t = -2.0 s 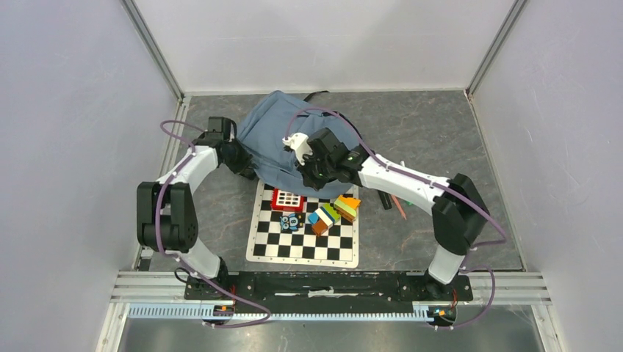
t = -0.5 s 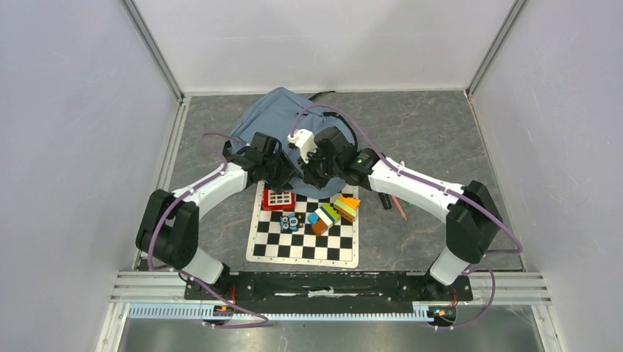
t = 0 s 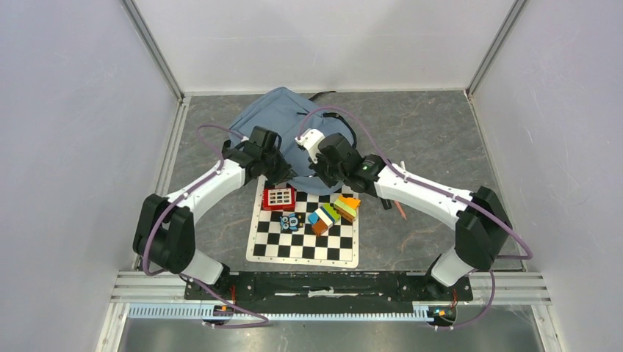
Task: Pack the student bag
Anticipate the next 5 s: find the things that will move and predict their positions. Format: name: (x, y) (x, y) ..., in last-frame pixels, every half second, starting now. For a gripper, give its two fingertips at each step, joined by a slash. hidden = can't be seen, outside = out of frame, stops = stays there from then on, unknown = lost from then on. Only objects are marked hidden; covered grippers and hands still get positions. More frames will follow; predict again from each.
blue backpack: (289, 143) (279, 144) stops
robot's left gripper: (294, 175)/(294, 175) (261, 173)/(261, 173) (250, 160)/(271, 153) (275, 159)/(296, 159) (273, 164)/(294, 164) (283, 171)/(305, 175) (298, 164)/(320, 174) (318, 173)/(337, 187) (325, 178)/(329, 181) (304, 184)/(317, 191) (311, 185)/(311, 185)
robot's right gripper: (322, 172)/(322, 172) (343, 170)/(343, 170) (339, 168)/(340, 167) (316, 170)/(329, 157) (301, 174)/(309, 163) (310, 173)/(310, 173) (329, 176)/(329, 176) (336, 173)/(336, 173) (337, 171)/(337, 171) (333, 165)/(333, 165) (335, 164)/(335, 164)

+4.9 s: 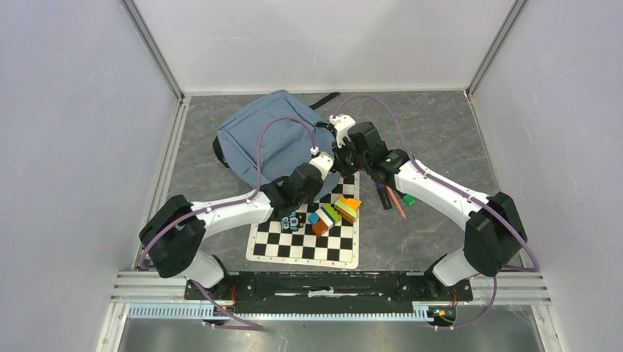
blue backpack: (275, 144) (275, 148) (275, 152) (274, 154) (274, 155) (274, 159) (273, 168) (272, 174) stops
red block with white grid: hidden hidden (270, 210) (269, 210) (268, 210) (265, 213) (260, 217) (256, 221) stops
robot's left gripper: (311, 185)/(313, 187) (295, 186)/(295, 186) (271, 189)/(281, 193) (304, 155)/(330, 166) (321, 164)/(323, 164) (310, 168)/(310, 168) (295, 183)/(295, 183) (276, 163)/(303, 165) (230, 191)/(253, 174) (221, 207)/(243, 188) (228, 223)/(249, 204)
robot's right gripper: (334, 164)/(334, 164) (336, 143)/(336, 143) (333, 134)/(333, 134) (339, 135)/(339, 135) (339, 134)/(339, 134) (328, 128)/(328, 128) (334, 127)/(334, 127) (311, 122)/(328, 113) (297, 134)/(314, 128) (299, 134)/(303, 133) (301, 133)/(301, 133)

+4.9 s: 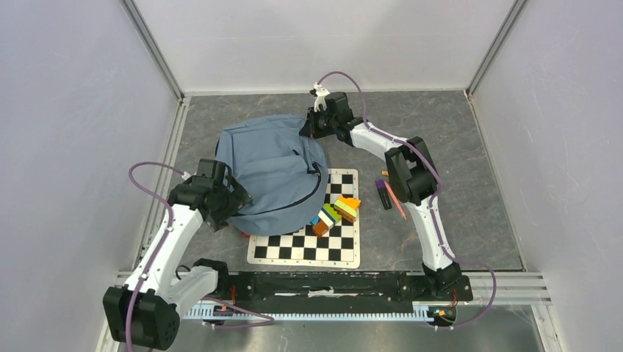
blue backpack: (273, 174) (275, 170) (293, 139) (298, 151) (303, 163) stops
robot's left gripper: (228, 222)/(249, 203) (247, 211)/(247, 211) (245, 132)/(245, 132) (248, 122)/(265, 118) (267, 132)/(291, 133) (311, 167)/(329, 175) (319, 171)/(329, 178) (316, 171)/(323, 176) (313, 168)/(320, 173) (315, 175)/(319, 179) (316, 174)/(316, 175)
robot's right gripper: (301, 133)/(301, 133) (303, 128)/(303, 128) (344, 117)/(344, 117) (338, 175)/(343, 170) (326, 151)/(346, 135) (357, 150)/(380, 145) (361, 152)/(384, 148) stops

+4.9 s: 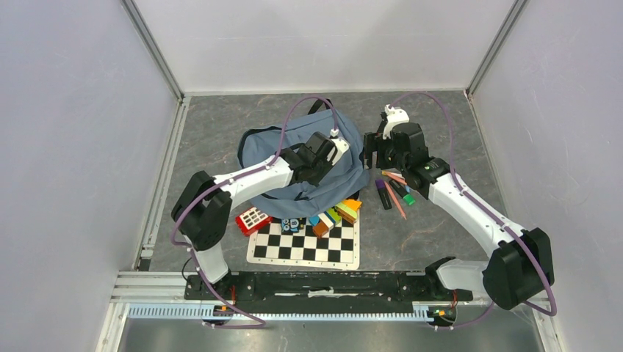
robot's left gripper: (315, 174)/(316, 175) (316, 173)/(316, 173) (316, 165)/(316, 165) (309, 144)/(309, 144) (302, 140)/(302, 140) (309, 135)/(309, 135) (311, 139)/(311, 139) (310, 139)/(310, 139) (301, 129)/(301, 129) (295, 122)/(297, 122) (281, 128)/(302, 120)
robot's right gripper: (361, 156)/(383, 152) (356, 165)/(377, 159) (363, 173)/(363, 173) (364, 173)/(364, 173) (365, 171)/(365, 171) (360, 167)/(376, 160) (319, 165)/(335, 152) (307, 166)/(312, 163) (311, 166)/(311, 166) (313, 167)/(313, 166) (320, 160)/(337, 147)

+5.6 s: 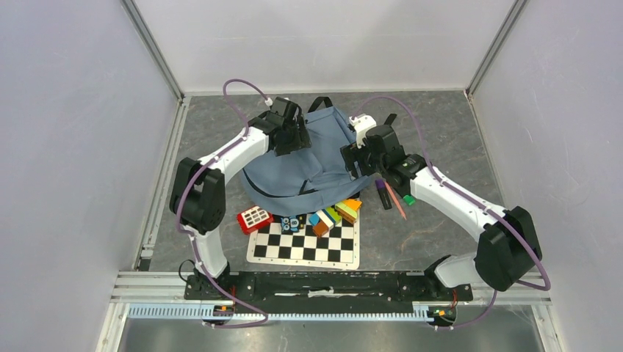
robot's left gripper: (291, 152)/(309, 146) (285, 163)/(300, 158) (292, 164)/(296, 163) (296, 166)/(296, 166) (297, 167)/(297, 167) (295, 166)/(295, 166) stops
robot's right gripper: (347, 167)/(368, 156) (345, 170)/(365, 159) (327, 162)/(345, 150) (309, 169)/(326, 155) (322, 158)/(332, 151) (332, 145)/(332, 145) (330, 144)/(335, 142) (341, 135)/(357, 128) (379, 189)/(391, 186) (380, 193)/(391, 191) (381, 197)/(389, 195)

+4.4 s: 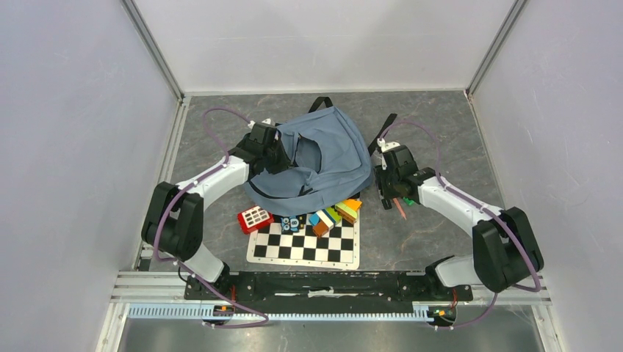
black highlighter with purple cap: (384, 193) (384, 193) (386, 193) (385, 191) (351, 163) (317, 163) (314, 162) (315, 161) (317, 157) stops
robot's right gripper: (380, 193)/(391, 190) (381, 196)/(390, 194) (382, 199)/(390, 197) (384, 196)/(390, 195) (367, 166)/(373, 165) (314, 172)/(319, 169) (311, 164)/(316, 162) (314, 164)/(319, 162) (315, 152)/(320, 150) (312, 150)/(325, 146) (317, 134)/(331, 126)

